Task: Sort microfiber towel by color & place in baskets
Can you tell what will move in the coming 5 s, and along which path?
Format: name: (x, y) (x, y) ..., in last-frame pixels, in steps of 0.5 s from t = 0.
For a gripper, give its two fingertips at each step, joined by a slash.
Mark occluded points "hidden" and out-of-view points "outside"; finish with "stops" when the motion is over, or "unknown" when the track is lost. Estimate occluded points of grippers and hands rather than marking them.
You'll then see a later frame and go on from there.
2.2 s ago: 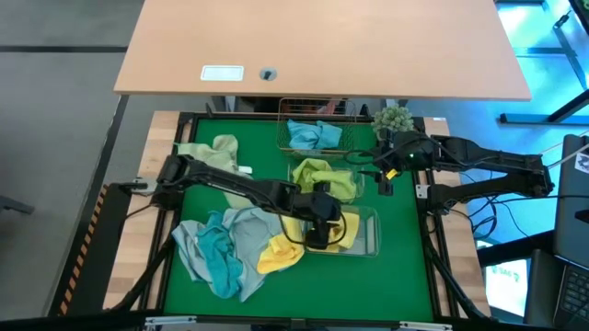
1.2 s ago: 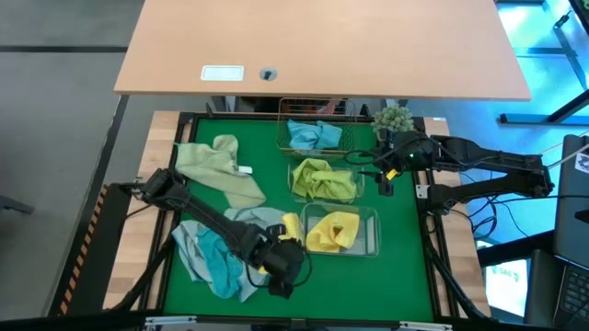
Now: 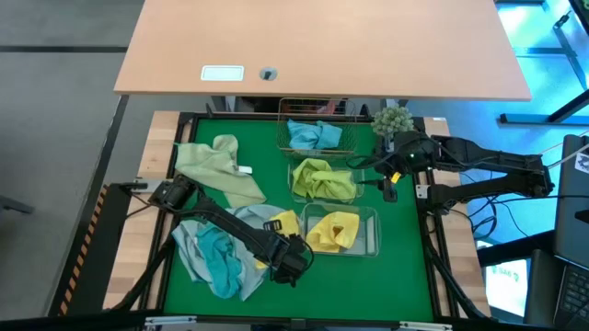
yellow towel: (279, 239) (283, 237) (291, 233) (311, 221) (324, 216) (332, 216) (344, 214) (346, 218) (343, 226) stops
robot's left gripper: (282, 246)/(283, 252) (282, 249)/(282, 249) (297, 223)/(297, 223) (320, 205)/(320, 206) (322, 206)/(323, 208) (313, 218)/(313, 226) (287, 227)/(288, 235) (286, 231)/(287, 240) (284, 233)/(285, 242) (269, 236)/(272, 245) (268, 229)/(272, 240)
robot's right gripper: (358, 182)/(356, 167) (348, 192)/(344, 178) (333, 200)/(327, 186) (321, 215)/(314, 201) (314, 207)/(313, 205) (326, 204)/(326, 203) (352, 203)/(352, 203) (347, 214)/(347, 213) (347, 221)/(347, 219) (347, 225)/(345, 220) (347, 230)/(344, 220)

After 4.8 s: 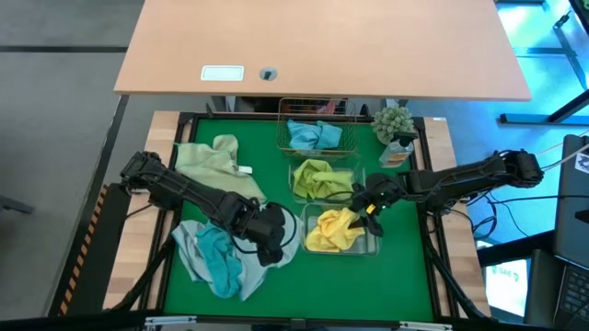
light blue towel: (258, 245) (258, 245) (260, 244) (261, 243) (263, 241) (272, 233) (287, 219) (298, 188) (307, 137) (317, 114) (322, 123)
robot's left gripper: (270, 230)/(275, 241) (263, 228)/(267, 238) (268, 234)/(273, 244) (267, 230)/(271, 239) (264, 229)/(267, 237) (272, 234)/(272, 235) (290, 233)/(290, 233) (297, 175)/(297, 175) (303, 106)/(303, 106) (321, 81)/(321, 81) (325, 110)/(325, 110)
robot's right gripper: (347, 228)/(344, 217) (346, 232)/(341, 222) (343, 228)/(336, 217) (341, 224)/(335, 212) (341, 224)/(334, 211) (343, 218)/(337, 205) (346, 208)/(343, 194) (345, 203)/(344, 189) stops

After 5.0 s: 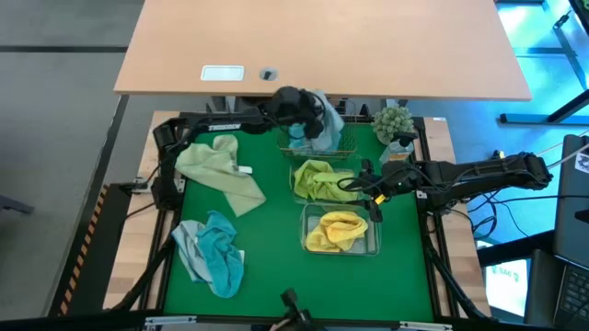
pale green towel: (220, 173) (220, 173) (220, 173) (220, 173) (220, 173) (220, 173) (220, 174) (220, 174) (221, 175) (231, 176) (257, 182)
robot's left gripper: (325, 110)/(325, 110) (309, 127)/(310, 128) (311, 124)/(313, 127) (307, 118)/(311, 124) (279, 135)/(282, 142) (273, 156)/(275, 163) (256, 171)/(257, 178) (238, 173)/(239, 181) (238, 175)/(238, 180) (250, 180)/(250, 180) (286, 173)/(286, 173)

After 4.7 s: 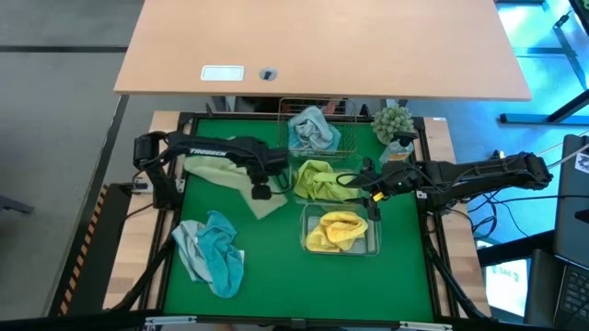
pale green towel: (237, 177) (270, 185) (302, 178) (320, 164) (327, 164) (331, 167) (334, 171) (331, 173) (331, 172) (332, 175) (333, 178)
robot's left gripper: (263, 179)/(263, 179) (297, 166)/(297, 166) (326, 147)/(326, 147) (345, 135)/(345, 135) (345, 131)/(345, 131) (331, 156)/(331, 156) (314, 175)/(314, 175) (307, 169)/(307, 169) (314, 153)/(314, 153) (304, 174)/(304, 174) (300, 171)/(301, 175)
robot's right gripper: (344, 200)/(344, 187) (336, 191)/(337, 177) (322, 184)/(324, 170) (320, 170)/(324, 156) (329, 150)/(336, 140) (340, 149)/(341, 147) (343, 170)/(343, 169) (343, 175)/(344, 171) (343, 176)/(345, 170) (343, 176)/(345, 170) (342, 180)/(345, 166)

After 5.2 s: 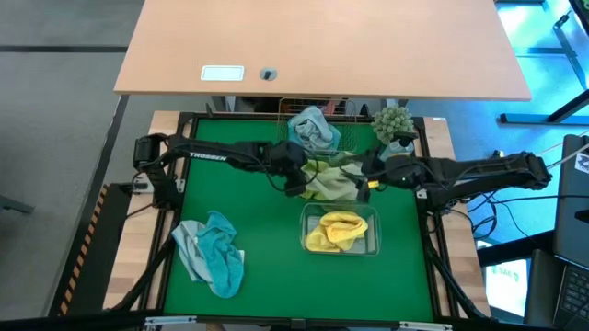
robot's left gripper: (303, 167)/(305, 173) (311, 161)/(313, 168) (302, 164)/(304, 171) (303, 165)/(304, 172) (303, 165)/(304, 173) (299, 164)/(300, 171) (267, 198)/(268, 205) (245, 232)/(248, 239) (238, 230)/(242, 237) (229, 234)/(233, 241) (219, 232)/(223, 238)
robot's right gripper: (341, 174)/(345, 158) (350, 154)/(358, 141) (343, 157)/(349, 144) (343, 150)/(345, 146) (343, 148)/(343, 147) (335, 170)/(335, 169) (334, 178)/(334, 177) (334, 180)/(334, 175) (334, 184)/(336, 171) (336, 179)/(337, 167) (337, 179)/(339, 167)

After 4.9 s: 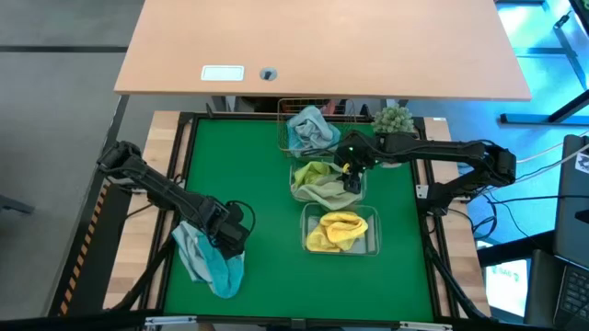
teal towel: (221, 255) (221, 255) (221, 255) (223, 255) (243, 231) (275, 189) (306, 148) (310, 119) (311, 124) (311, 131) (311, 131)
robot's left gripper: (220, 233)/(225, 239) (225, 235)/(229, 241) (223, 240)/(227, 246) (225, 243)/(225, 244) (248, 235)/(248, 235) (279, 185)/(279, 185) (308, 114)/(308, 114) (315, 90)/(315, 90) (323, 117)/(323, 117) (321, 129)/(321, 129) (320, 128)/(322, 130)
robot's right gripper: (337, 179)/(338, 166) (337, 179)/(338, 166) (337, 179)/(338, 166) (337, 179)/(339, 166) (338, 176)/(340, 163) (339, 176)/(341, 163) (341, 174)/(343, 161) (348, 172)/(350, 158) (352, 169)/(353, 155) stops

